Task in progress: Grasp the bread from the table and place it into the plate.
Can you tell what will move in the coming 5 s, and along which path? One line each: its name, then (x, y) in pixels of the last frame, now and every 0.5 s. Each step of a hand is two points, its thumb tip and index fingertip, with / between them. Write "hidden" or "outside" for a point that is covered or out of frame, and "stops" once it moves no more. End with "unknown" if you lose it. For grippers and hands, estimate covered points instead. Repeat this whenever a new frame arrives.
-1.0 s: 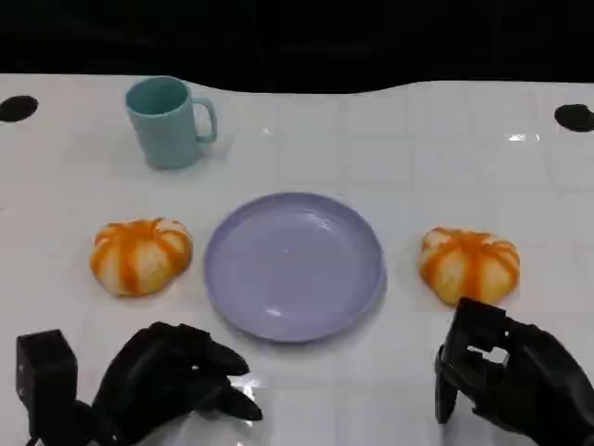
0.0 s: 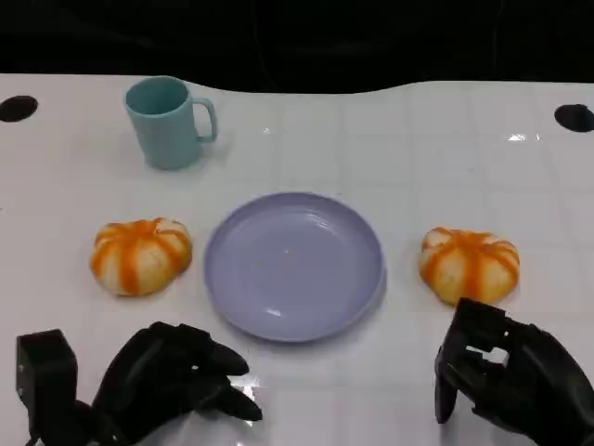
orange striped bread: (470, 267) (470, 267) (470, 267) (470, 267) (469, 267) (467, 265) (463, 259) (458, 253) (433, 216) (374, 219) (333, 245)
right robot hand: (439, 365)/(442, 422) (440, 333)/(414, 290) (468, 335)/(441, 233) (464, 326)/(428, 217) (456, 313)/(426, 214) (458, 313)/(437, 229) (452, 304)/(435, 234) (446, 295)/(434, 239) (422, 261)/(412, 207) (367, 265)/(351, 211) (332, 289)/(304, 234)

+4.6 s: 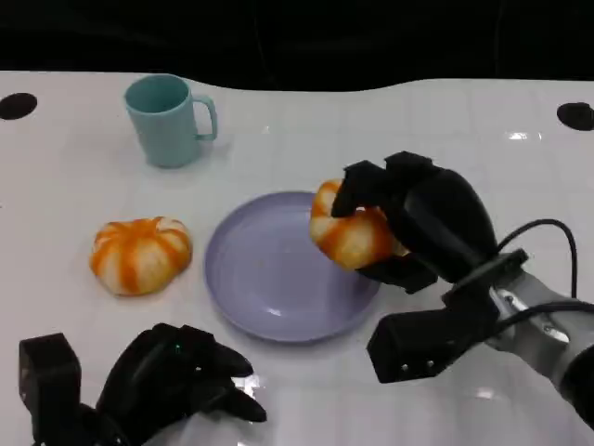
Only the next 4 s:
orange striped bread: (359, 224) (326, 251) (299, 275) (295, 289) stops
right robot hand: (356, 269)/(335, 216) (327, 294)/(296, 238) (303, 309)/(265, 249) (311, 290)/(268, 220) (344, 306)/(302, 227) (375, 337)/(353, 282) (401, 366)/(408, 359) (425, 394)/(445, 421) (427, 389)/(450, 429)

